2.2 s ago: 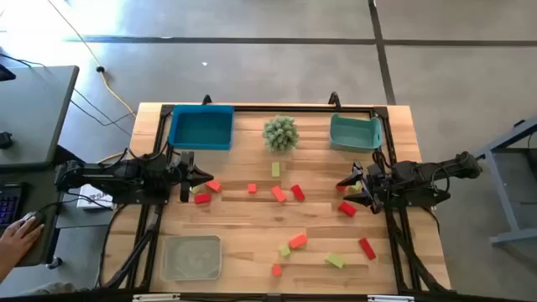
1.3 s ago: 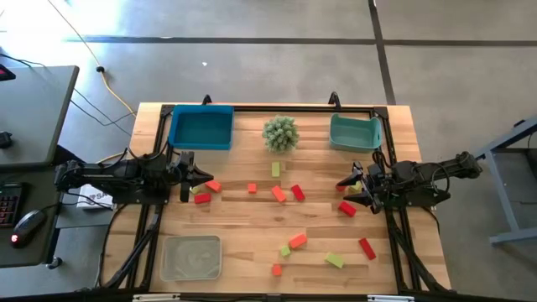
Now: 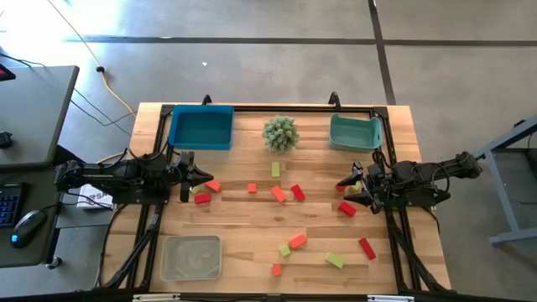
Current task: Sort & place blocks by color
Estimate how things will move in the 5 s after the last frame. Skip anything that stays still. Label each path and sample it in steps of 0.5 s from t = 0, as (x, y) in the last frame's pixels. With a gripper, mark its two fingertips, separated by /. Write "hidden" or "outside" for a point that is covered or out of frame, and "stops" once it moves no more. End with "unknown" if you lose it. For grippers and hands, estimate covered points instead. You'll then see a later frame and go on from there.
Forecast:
robot's left gripper: (214, 179)/(214, 179) (214, 179)/(214, 179) (214, 179)/(214, 179) (214, 179)/(214, 179) (214, 176)/(214, 176) (214, 175)/(214, 175) (213, 165)/(213, 165) (205, 151)/(204, 158) (217, 156)/(217, 164) (215, 165)/(214, 173) (213, 175)/(211, 182)

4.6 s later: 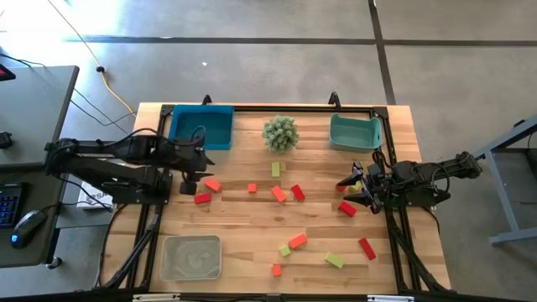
orange rectangular block: (213, 185) (213, 185) (213, 185) (213, 185) (213, 185) hidden hidden hidden (215, 120) (210, 124) (208, 128)
robot's left gripper: (215, 166)/(213, 174) (214, 176)/(212, 184) (215, 179)/(213, 186) (215, 179)/(211, 188) (214, 181)/(209, 190) (211, 184)/(209, 189) (217, 173)/(216, 178) (225, 141)/(225, 146) (210, 118)/(212, 123) (205, 122)/(208, 127) (205, 128)/(208, 132)

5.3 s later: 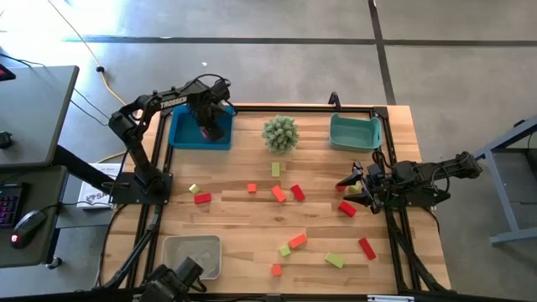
robot's left gripper: (204, 128)/(208, 134) (203, 129)/(209, 134) (210, 117)/(216, 122) (216, 115)/(222, 121) (213, 116)/(218, 123) stops
robot's right gripper: (343, 198)/(337, 186) (343, 198)/(337, 186) (343, 197)/(337, 186) (342, 167)/(340, 160) (358, 147)/(357, 139) (358, 163)/(365, 156) (353, 181)/(362, 173) (352, 186)/(360, 177) (352, 188)/(359, 177) stops

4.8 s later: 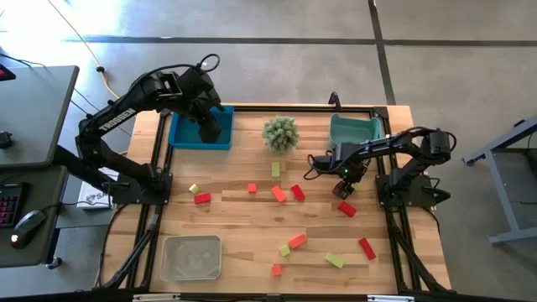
green cube: (355, 185) (355, 185) hidden hidden hidden hidden (352, 132) stops
robot's left gripper: (215, 118)/(219, 126) (215, 118)/(219, 126) (215, 118)/(219, 126) (215, 118)/(219, 126) (215, 118)/(219, 126) (215, 118)/(219, 126) (214, 118)/(219, 126) (212, 115)/(217, 123) (214, 139)/(217, 147) (218, 166)/(220, 175) (206, 182)/(207, 191)
robot's right gripper: (352, 190)/(359, 180) (353, 191)/(357, 184) (358, 188)/(361, 184) (344, 161)/(349, 157) (347, 123)/(352, 120) (346, 131)/(350, 129) (345, 136)/(352, 132) (345, 132)/(354, 127) (345, 115)/(354, 110) stops

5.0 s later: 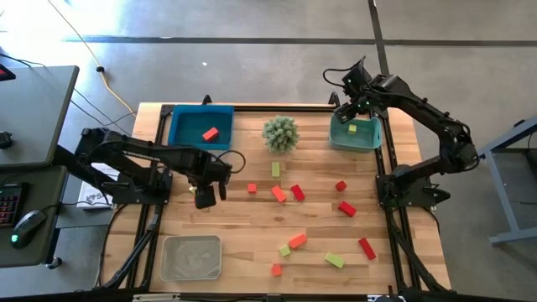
red rectangular block: hidden hidden (202, 198) (202, 198) hidden (216, 199) hidden hidden (190, 242) hidden hidden
robot's left gripper: (206, 182)/(207, 191) (206, 191)/(207, 200) (200, 193)/(201, 202) (202, 194)/(202, 203) (202, 195)/(202, 201) (207, 195)/(208, 200) (215, 202)/(217, 207) (203, 222)/(203, 228) (187, 240)/(186, 246) (185, 248)/(184, 254) (191, 247)/(189, 256)
robot's right gripper: (346, 113)/(355, 108) (345, 112)/(354, 107) (343, 109)/(352, 104) (342, 108)/(351, 103) (342, 108)/(351, 104) (337, 114)/(345, 109) (332, 130)/(338, 124) (326, 154)/(332, 148) (320, 166)/(328, 160) (308, 174)/(315, 168) (286, 181)/(292, 173)

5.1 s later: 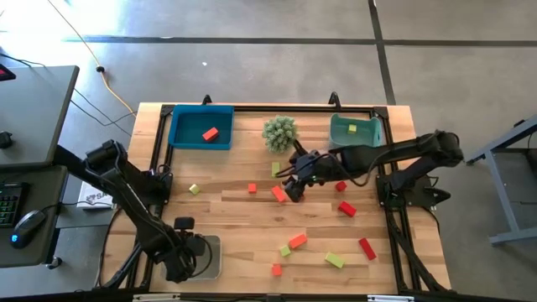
orange rectangular block: (279, 194) (279, 194) hidden hidden hidden (276, 191) (271, 178) (270, 167) stops
robot's left gripper: (191, 247)/(190, 256) (190, 245)/(189, 257) (191, 248)/(190, 262) (192, 244)/(191, 258) (198, 227)/(199, 241) (209, 204)/(211, 217) (223, 173)/(229, 184) (247, 157)/(250, 170) (260, 158)/(262, 172) (265, 156)/(268, 169) (267, 161)/(268, 167)
robot's right gripper: (282, 182)/(289, 173) (278, 190)/(287, 181) (277, 197)/(287, 188) (276, 200)/(285, 192) (279, 200)/(285, 195) (280, 200)/(283, 196) (273, 183)/(275, 179) (274, 175)/(274, 169) (273, 173)/(272, 168) stops

